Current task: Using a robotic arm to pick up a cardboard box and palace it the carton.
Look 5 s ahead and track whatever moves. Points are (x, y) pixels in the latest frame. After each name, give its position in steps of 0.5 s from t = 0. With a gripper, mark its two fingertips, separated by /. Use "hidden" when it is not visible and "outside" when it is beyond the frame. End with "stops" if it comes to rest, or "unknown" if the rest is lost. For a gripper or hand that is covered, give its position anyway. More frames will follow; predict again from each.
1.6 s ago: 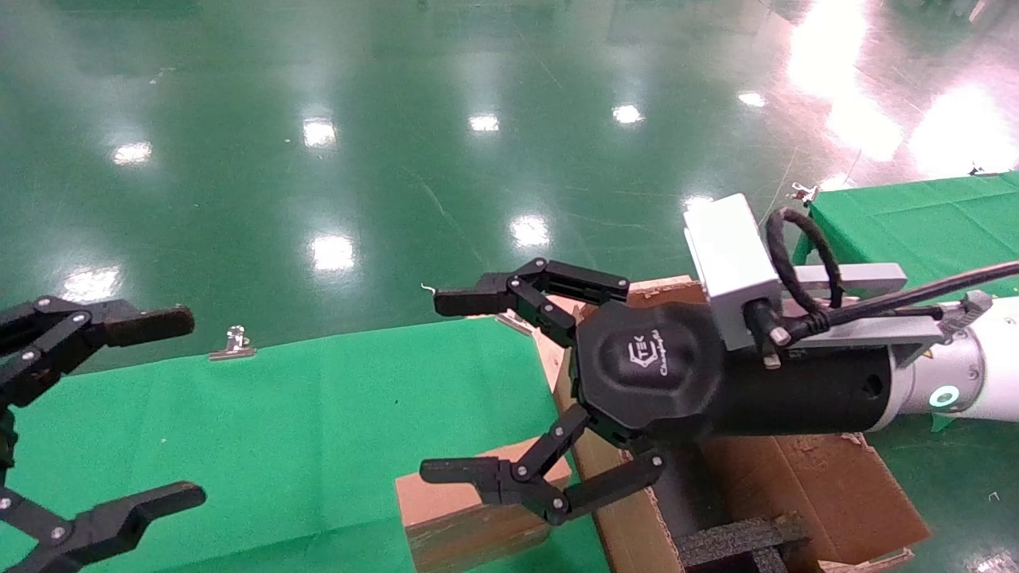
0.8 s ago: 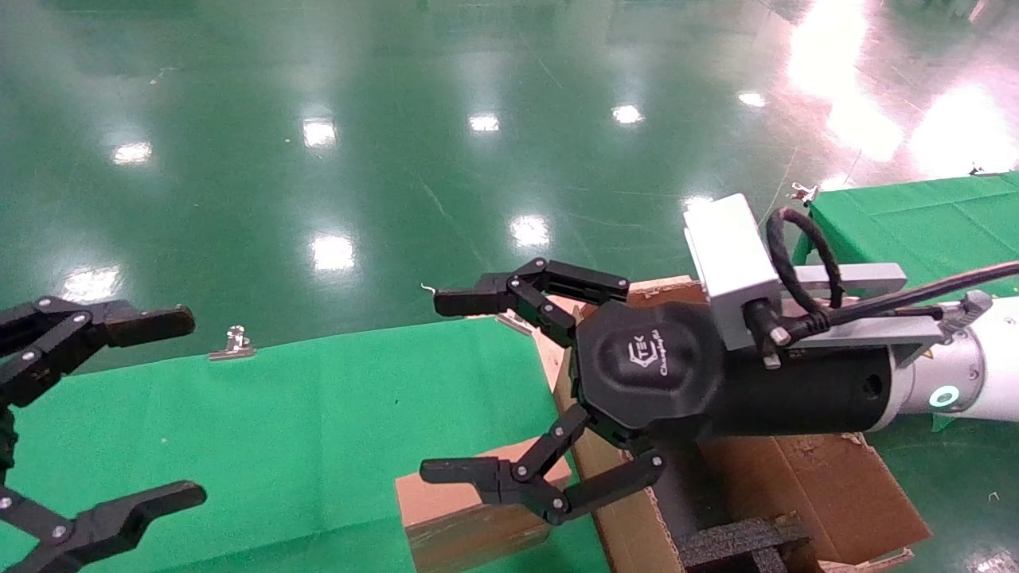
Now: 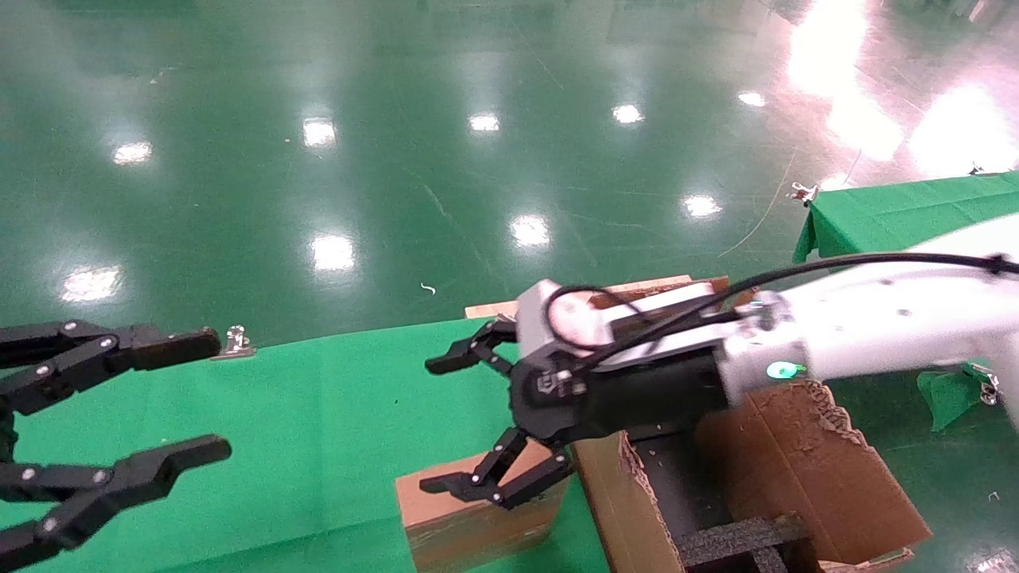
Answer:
small brown cardboard box: (482, 506) (482, 506) (482, 506) (482, 506) (482, 506) (486, 501) (523, 341) (609, 260) (720, 320) (746, 352) (772, 384)
robot's left gripper: (88, 488)/(84, 377) (104, 447)/(102, 405) (106, 430)/(105, 420) (105, 439)/(104, 411) (95, 474)/(91, 384) (71, 513)/(68, 363) (60, 527)/(58, 357) stops
robot's right gripper: (435, 484)/(436, 391) (472, 517)/(456, 437) (508, 518)/(481, 446) (508, 516)/(481, 447) (500, 511)/(480, 458) (494, 472)/(486, 446) (535, 293)/(532, 274) (629, 244)/(628, 226) (752, 313)/(752, 298) (799, 365)/(799, 351) (796, 368)/(797, 356)

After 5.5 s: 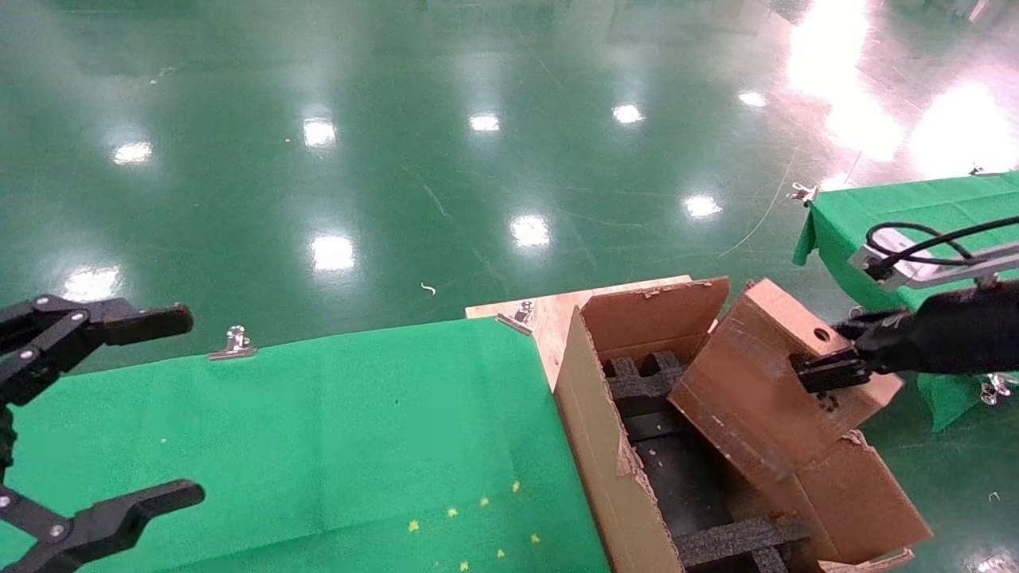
small brown cardboard box: (783, 384) (791, 398) (797, 396) (800, 393) (795, 403) (796, 413) (779, 423) (761, 433) (752, 443) (750, 445) (736, 468)
robot's right gripper: (795, 362)/(802, 356) (798, 370)/(807, 367) (805, 368)/(814, 365) (808, 369)/(818, 366) (808, 381)/(818, 379) (803, 392)/(813, 389) (777, 399)/(786, 396) (758, 412)/(766, 410) (746, 426)/(754, 423) (743, 428)/(753, 424) (735, 414)/(757, 405)

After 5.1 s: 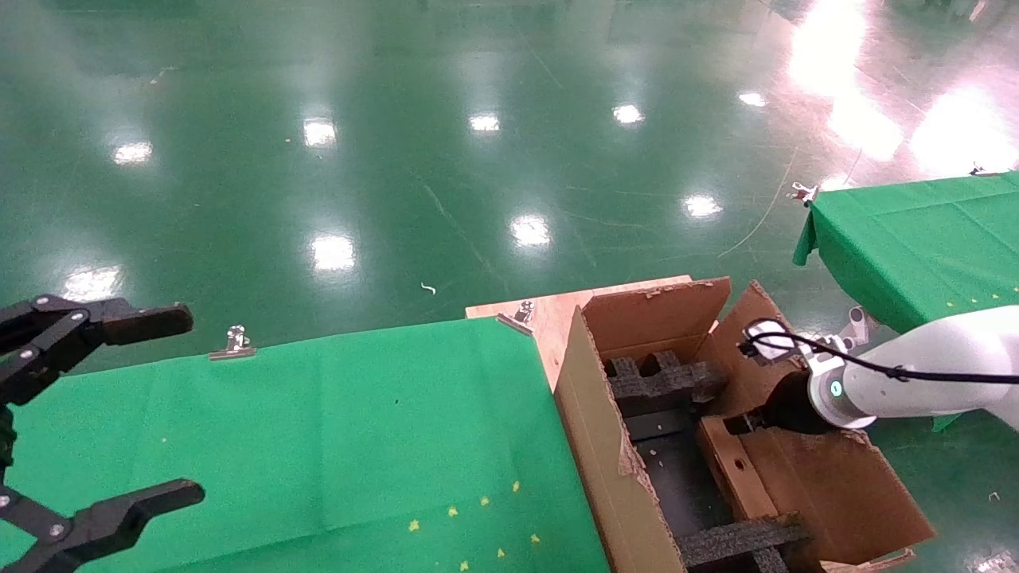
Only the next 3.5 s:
robot's right gripper: (731, 403)/(756, 393) (658, 306)/(699, 291) (599, 263)/(646, 247) (581, 278)/(626, 258) (518, 318)/(558, 281) (465, 363)/(495, 301) (434, 410)/(452, 313) (438, 451)/(446, 316)

